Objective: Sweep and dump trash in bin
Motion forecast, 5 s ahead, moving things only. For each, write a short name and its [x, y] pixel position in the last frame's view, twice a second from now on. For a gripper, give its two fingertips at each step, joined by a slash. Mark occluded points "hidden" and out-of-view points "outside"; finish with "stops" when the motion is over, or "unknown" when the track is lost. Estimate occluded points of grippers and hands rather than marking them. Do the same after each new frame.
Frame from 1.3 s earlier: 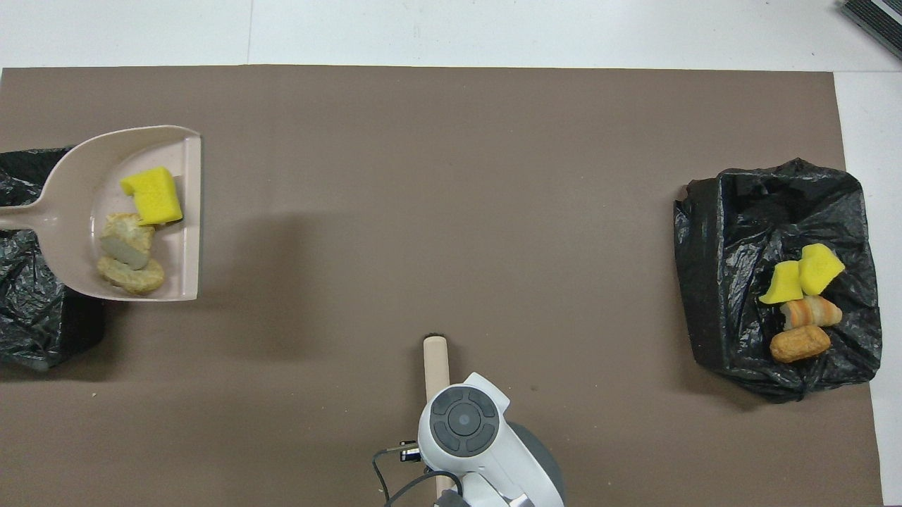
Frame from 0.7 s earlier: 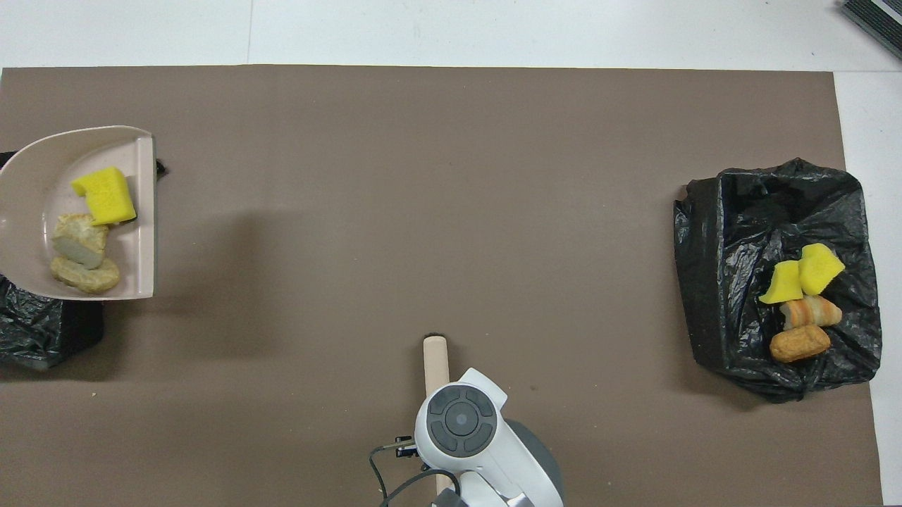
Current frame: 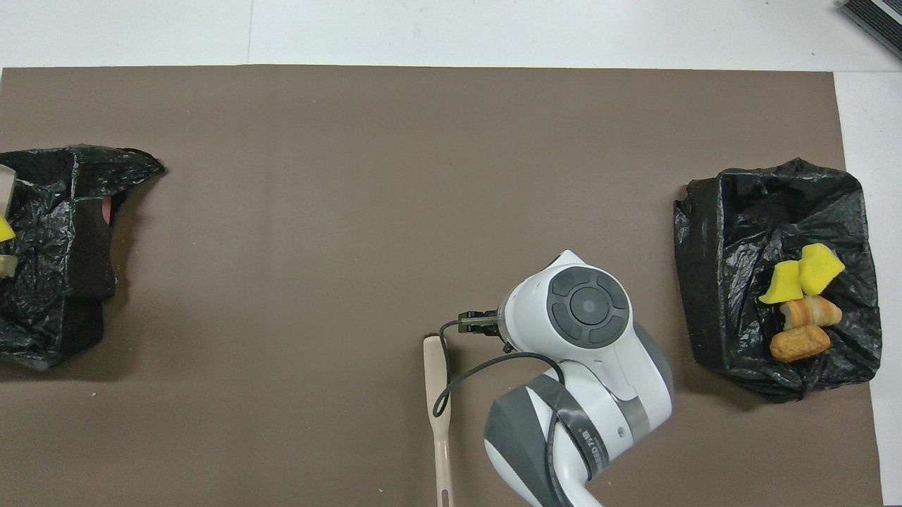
beige dustpan: hidden hidden hidden hidden hidden [19, 230] [77, 207] [213, 191] [355, 200] [415, 206] [428, 216]
pale bread chunk: [0, 265] [3, 283] [0, 286] [0, 286] [0, 286] hidden [0, 286] hidden hidden [0, 286] [0, 286]
robot's left gripper: outside outside outside outside outside outside [113, 272]/[93, 261] [269, 280]/[249, 272] [392, 275]/[374, 271] [416, 274]/[399, 271] [438, 277]/[397, 276]
robot's right gripper: [530, 325]/[474, 325] [558, 301]/[502, 299] [635, 245]/[573, 245] [801, 231]/[727, 225] [870, 255]/[795, 248] outside/[835, 274] outside/[828, 274] stops

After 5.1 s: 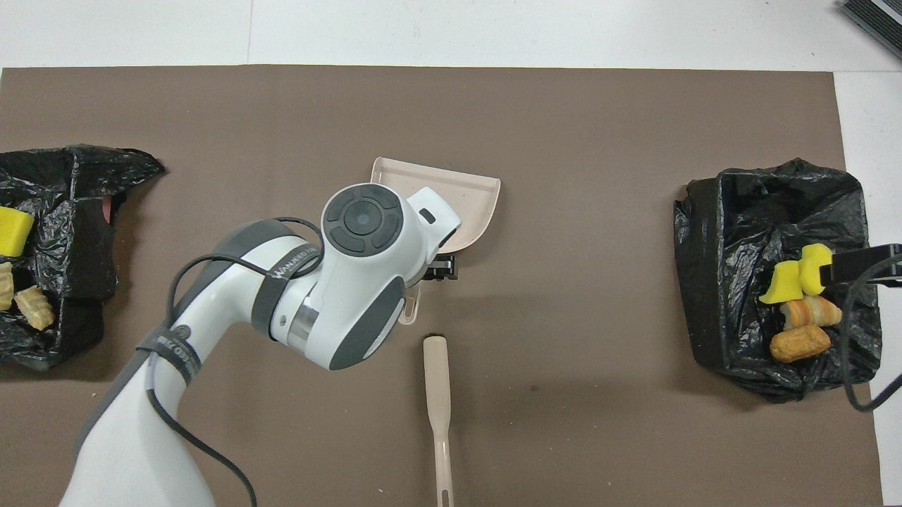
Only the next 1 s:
robot's left gripper: [434, 271]/[381, 270] [333, 233]/[271, 234] [210, 220]/[143, 216]

